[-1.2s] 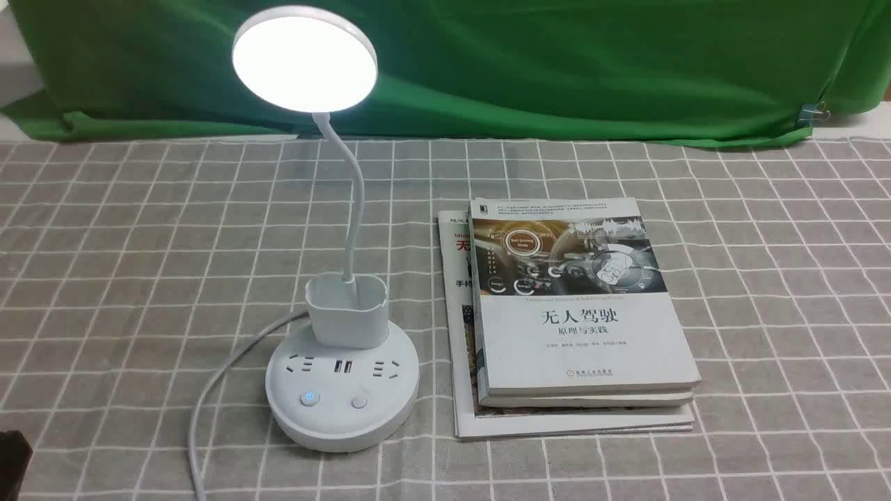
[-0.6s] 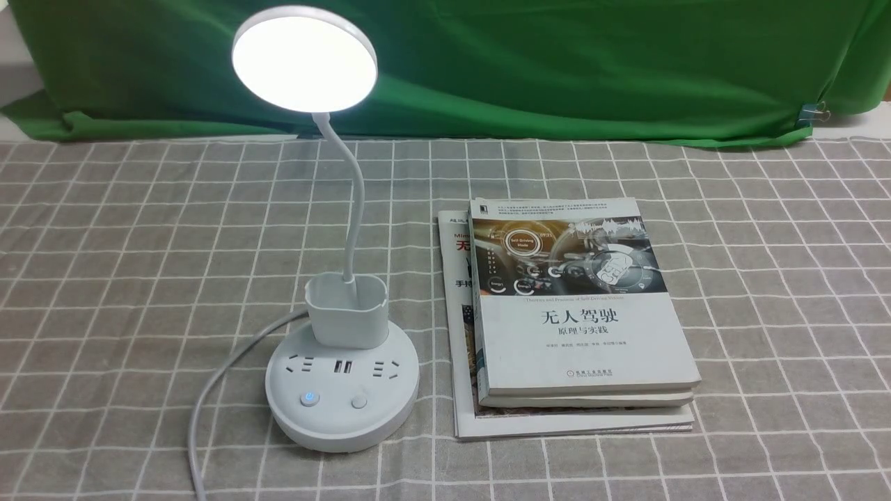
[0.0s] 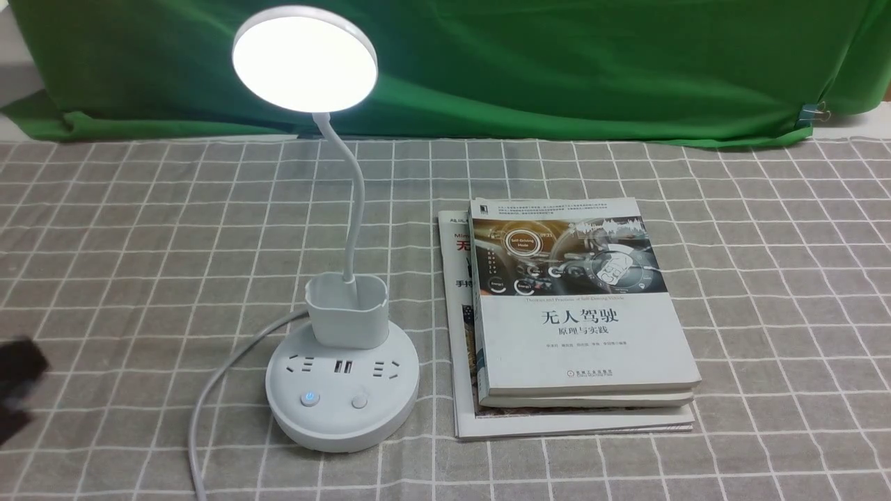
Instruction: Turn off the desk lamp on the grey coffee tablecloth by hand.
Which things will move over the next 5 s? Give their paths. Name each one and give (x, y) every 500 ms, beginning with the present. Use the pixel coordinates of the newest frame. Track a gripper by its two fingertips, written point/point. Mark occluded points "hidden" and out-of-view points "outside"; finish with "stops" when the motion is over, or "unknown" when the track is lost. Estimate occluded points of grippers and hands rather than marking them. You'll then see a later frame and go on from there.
robot's left gripper: (17, 358)/(22, 357) (170, 400)/(170, 400) (384, 402)/(384, 402) (367, 399)/(367, 399) (361, 403)/(361, 403) (364, 383)/(364, 383) (368, 400)/(369, 400) (358, 369)/(358, 370) (288, 366)/(289, 367) (250, 397)/(251, 398) (75, 364)/(76, 365)

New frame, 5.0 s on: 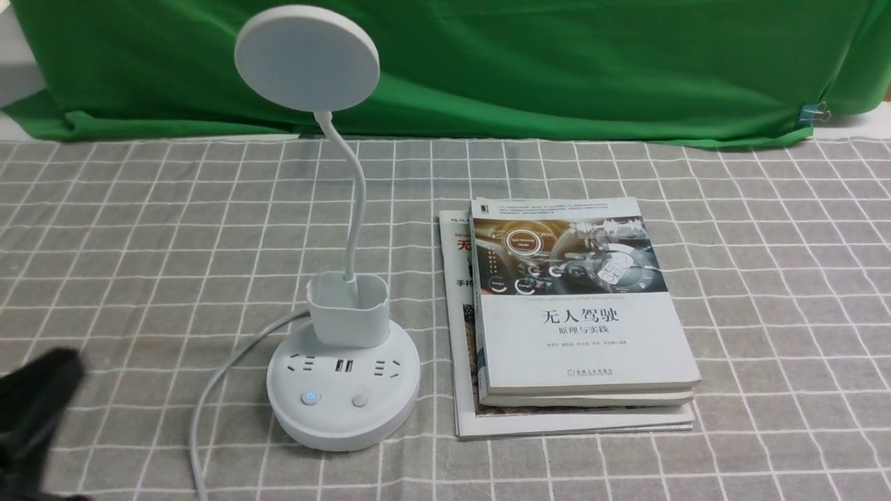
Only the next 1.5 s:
robot's left gripper: (75, 364)/(76, 365) (14, 451)/(16, 452) (14, 451)/(16, 451) (6, 451)/(7, 451)

